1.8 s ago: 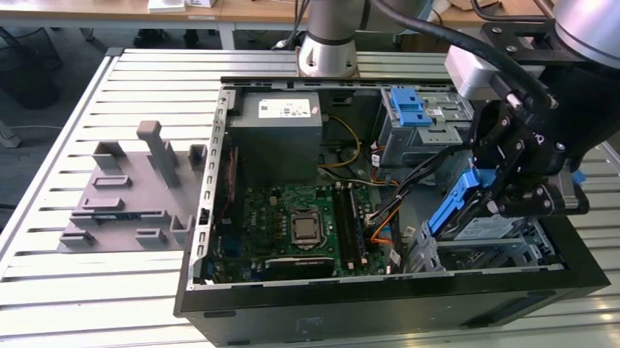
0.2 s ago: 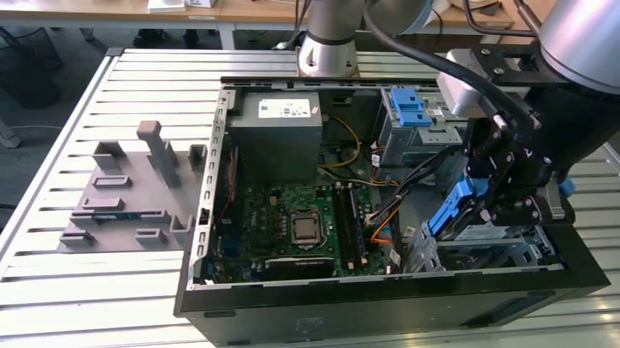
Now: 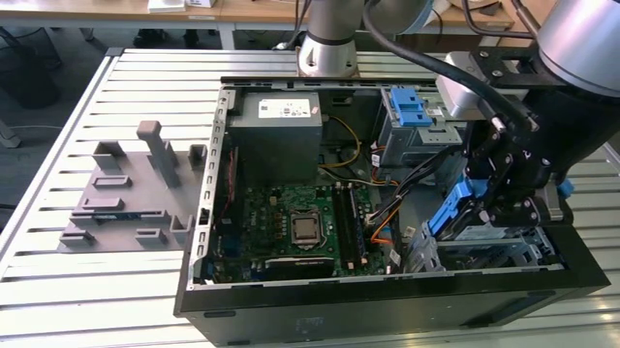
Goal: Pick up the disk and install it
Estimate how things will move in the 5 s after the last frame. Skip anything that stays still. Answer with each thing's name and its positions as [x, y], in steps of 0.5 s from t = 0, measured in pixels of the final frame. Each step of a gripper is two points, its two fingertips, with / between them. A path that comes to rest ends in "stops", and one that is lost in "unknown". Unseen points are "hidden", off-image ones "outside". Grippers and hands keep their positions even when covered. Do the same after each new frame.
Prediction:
hard disk in blue caddy: [490, 216] [487, 218] [485, 221] [482, 223] [481, 225] [480, 226] [480, 226] [475, 231] [468, 239] [462, 247] [460, 248]
gripper: [466, 196]/[475, 218] [464, 199]/[473, 221] [463, 201]/[471, 223] [461, 204]/[469, 225] [459, 206]/[467, 228] [458, 207]/[467, 229] [458, 208]/[467, 229] [458, 207]/[467, 229] [457, 202]/[469, 234] [457, 205]/[467, 233] [459, 213]/[464, 225]

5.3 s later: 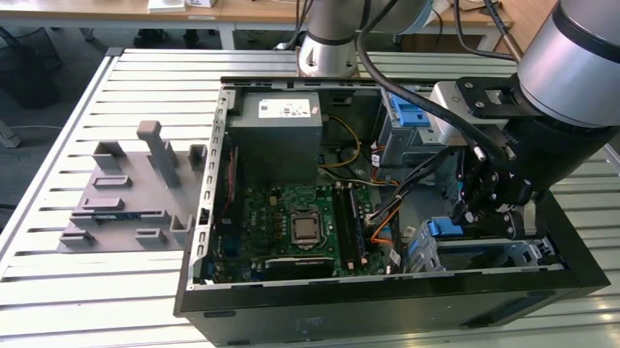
gripper: [461, 218]/[462, 220] [461, 219]/[462, 219] [461, 219]/[462, 219] [461, 219]/[462, 219] [461, 219]/[462, 220] [463, 219]/[463, 219] [470, 218]/[470, 219] [478, 218]/[479, 218] [482, 217]/[482, 218] [485, 214]/[486, 215] [491, 214]/[491, 214]

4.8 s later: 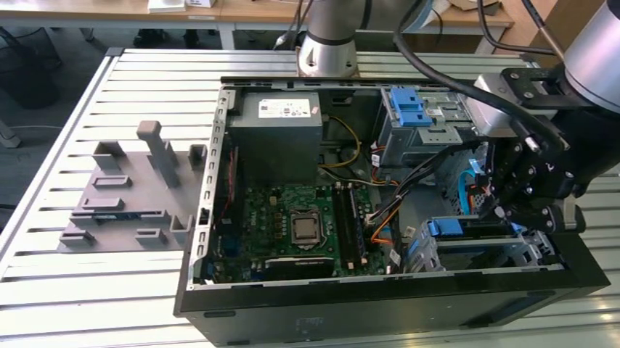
gripper: [488, 214]/[488, 214] [496, 213]/[496, 214] [500, 212]/[500, 212] [500, 208]/[501, 208] [499, 202]/[500, 202] [498, 197]/[498, 198] [498, 197]/[498, 197] [496, 194]/[499, 200] [494, 191]/[500, 202] stops

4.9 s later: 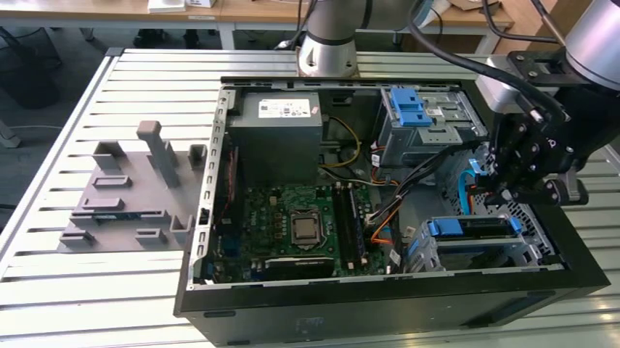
gripper: [492, 189]/[497, 200] [490, 190]/[495, 201] [490, 191]/[495, 202] [490, 193]/[493, 201] [491, 195]/[493, 200] [494, 201]/[496, 205] [493, 202]/[495, 206] [493, 203]/[495, 207] [492, 204]/[494, 209] stops

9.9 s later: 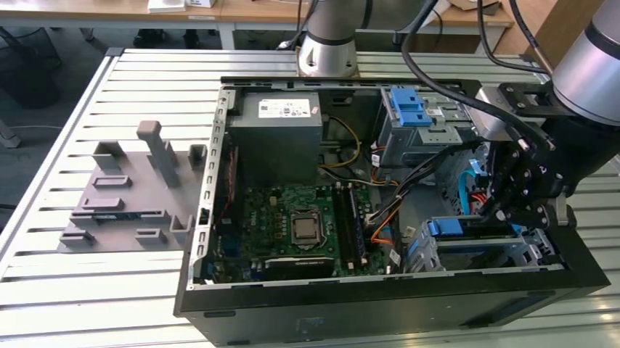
gripper: [491, 215]/[493, 220] [491, 215]/[493, 220] [489, 212]/[494, 223] [490, 207]/[497, 221] [493, 203]/[499, 217] [494, 206]/[498, 215] [496, 210]/[496, 210] [496, 210]/[496, 210] stops

